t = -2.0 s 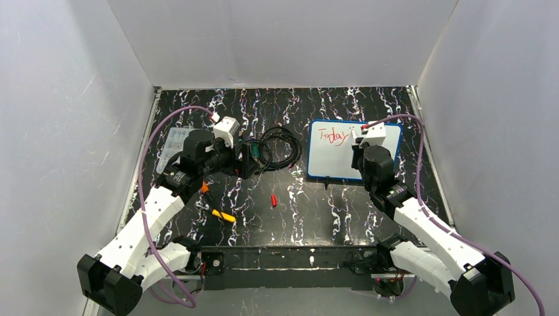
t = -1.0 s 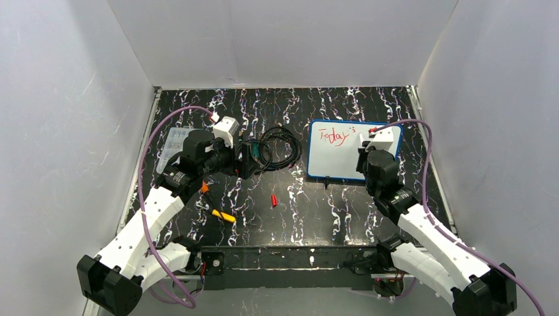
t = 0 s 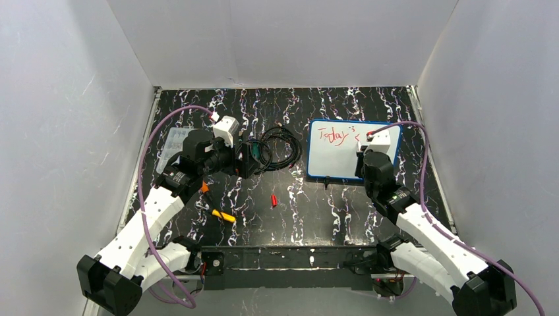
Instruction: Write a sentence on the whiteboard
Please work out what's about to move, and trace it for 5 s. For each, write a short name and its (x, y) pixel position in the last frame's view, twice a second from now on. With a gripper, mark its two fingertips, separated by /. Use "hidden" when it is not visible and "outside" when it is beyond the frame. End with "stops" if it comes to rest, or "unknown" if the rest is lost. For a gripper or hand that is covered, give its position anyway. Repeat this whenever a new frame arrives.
white marker with red tip: (359, 151) (359, 153) (367, 150) (371, 145) (371, 147) (371, 152) (372, 151) (372, 150) (373, 151) (374, 150) (375, 146)
robot's right gripper: (361, 157)/(363, 157) (357, 158)/(359, 158) (368, 153)/(370, 154) (372, 148)/(375, 148) (371, 151)/(374, 151) (370, 160)/(373, 161) (374, 158)/(376, 158) (374, 154)/(376, 155) (373, 158)/(376, 158) (375, 160)/(378, 160) (376, 151)/(379, 152)

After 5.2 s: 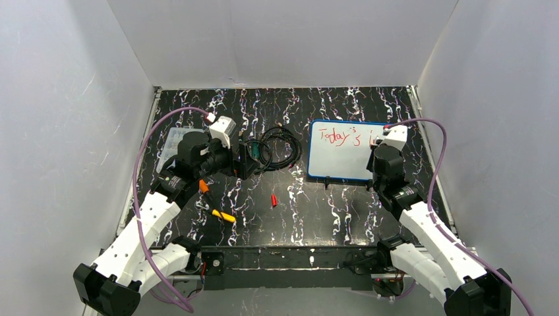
white marker with red tip: (375, 145) (377, 150) (382, 146) (394, 140) (401, 141) (395, 147) (390, 143) (388, 142) (388, 143) (387, 150) (388, 153)
robot's right gripper: (377, 152)/(379, 152) (377, 159)/(379, 159) (383, 153)/(385, 154) (389, 145)/(392, 146) (396, 152)/(398, 153) (390, 154)/(392, 154) (388, 144)/(391, 145) (386, 144)/(389, 145) (387, 145)/(389, 146) (385, 152)/(388, 153) (386, 158)/(389, 159)

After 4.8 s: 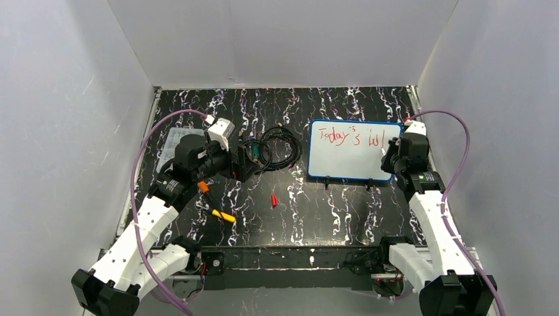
white marker with red tip: (386, 157) (390, 146) (393, 139) (392, 140) (391, 145) (391, 149) (355, 160) (335, 168) (332, 168) stops
robot's right gripper: (384, 159)/(387, 159) (392, 148)/(394, 149) (392, 141)/(394, 142) (391, 142)/(394, 143) (390, 149)/(393, 150) (390, 157)/(392, 158) (361, 156)/(363, 156) (332, 174)/(334, 174) (332, 169)/(334, 169) (330, 170)/(333, 170) (330, 174)/(332, 174)

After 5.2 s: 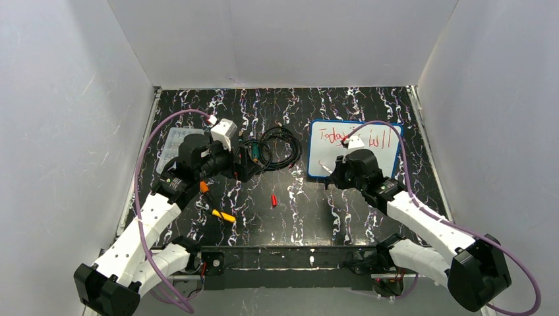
white marker with red tip: (331, 173) (331, 171) (329, 168) (332, 163) (338, 163) (336, 165) (335, 170) (333, 177) (329, 173) (334, 169) (334, 171)
robot's right gripper: (332, 175)/(334, 175) (332, 173)/(334, 173) (330, 171)/(332, 170) (332, 165)/(334, 165) (337, 165)/(340, 165) (336, 166)/(338, 166) (335, 171)/(337, 170) (334, 181)/(336, 181) (329, 175)/(331, 174) (333, 172)/(335, 171) (334, 173)/(336, 173)

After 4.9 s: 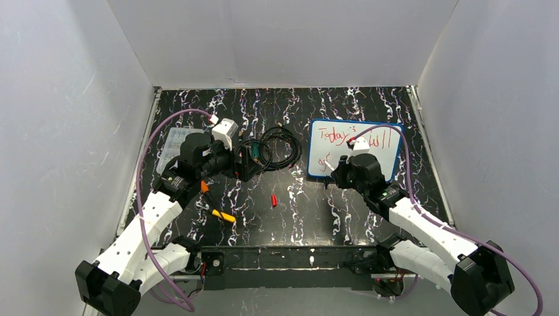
white marker with red tip: (334, 170) (338, 173) (352, 168) (352, 164) (350, 166) (348, 169) (350, 163) (350, 163) (349, 165) (347, 172) (350, 176)
robot's right gripper: (334, 173)/(336, 172) (338, 174)/(340, 174) (351, 171)/(354, 171) (351, 166)/(354, 166) (349, 170)/(351, 170) (348, 172)/(350, 172) (349, 165)/(352, 165) (349, 164)/(351, 164) (348, 167)/(351, 167) (347, 174)/(349, 174) (349, 179)/(351, 180)

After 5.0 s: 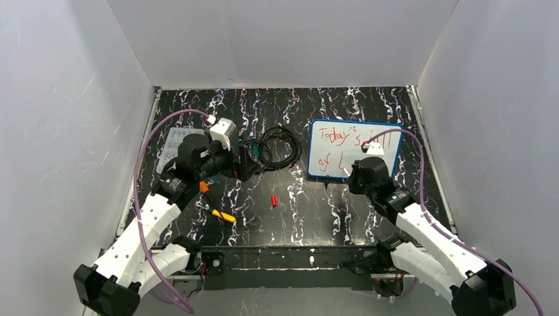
robot's right gripper: (349, 179)/(352, 179) (351, 174)/(354, 174) (351, 176)/(354, 176) (349, 178)/(352, 178) (351, 171)/(354, 171) (352, 170)/(355, 170) (357, 172)/(359, 173) (356, 173)/(359, 174) (351, 170)/(353, 170) stops

